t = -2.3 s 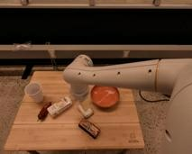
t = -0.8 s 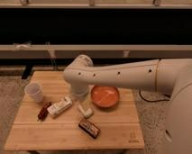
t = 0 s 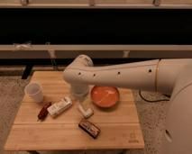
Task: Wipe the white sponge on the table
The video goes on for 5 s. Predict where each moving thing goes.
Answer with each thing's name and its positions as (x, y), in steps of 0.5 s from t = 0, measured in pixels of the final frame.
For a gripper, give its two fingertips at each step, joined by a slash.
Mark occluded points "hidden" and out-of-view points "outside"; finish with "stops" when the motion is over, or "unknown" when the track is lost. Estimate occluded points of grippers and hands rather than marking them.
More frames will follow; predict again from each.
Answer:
robot's right gripper: (85, 110)/(71, 97) (85, 110)/(72, 97) (88, 112)/(74, 100) (90, 112)/(75, 103) (92, 110)/(76, 102) (93, 107)/(77, 100) (94, 105)/(79, 99) (91, 106)/(75, 101) (85, 107)/(78, 105) (82, 107)/(81, 106) (89, 104)/(88, 104)

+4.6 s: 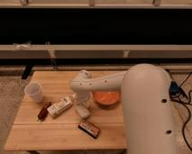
white sponge: (83, 111) (90, 110) (93, 108) (89, 108) (86, 108) (87, 111) (90, 114) (96, 111) (95, 106) (89, 103) (82, 106)
orange bowl: (107, 94) (107, 94) (109, 92) (109, 93) (109, 93) (109, 93) (109, 93) (110, 92) (113, 90) stops
robot's right gripper: (82, 107)/(81, 106) (90, 104)/(89, 103) (95, 102)/(94, 101) (91, 101)/(90, 101) (88, 101)/(87, 101) (86, 105)/(85, 104) (93, 107)/(92, 106) (99, 105)/(98, 104) (99, 100)/(98, 99) (91, 96)/(90, 96) (83, 99)/(82, 99)

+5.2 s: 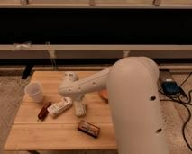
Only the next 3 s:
white sponge: (80, 108) (85, 113) (89, 111) (93, 110) (93, 108) (87, 107) (82, 110)
robot's right gripper: (81, 101)/(80, 101) (85, 105)/(84, 105) (94, 107)/(93, 106) (99, 104)/(99, 104) (96, 101)/(95, 100) (90, 100)/(89, 99) (87, 103)/(82, 100)

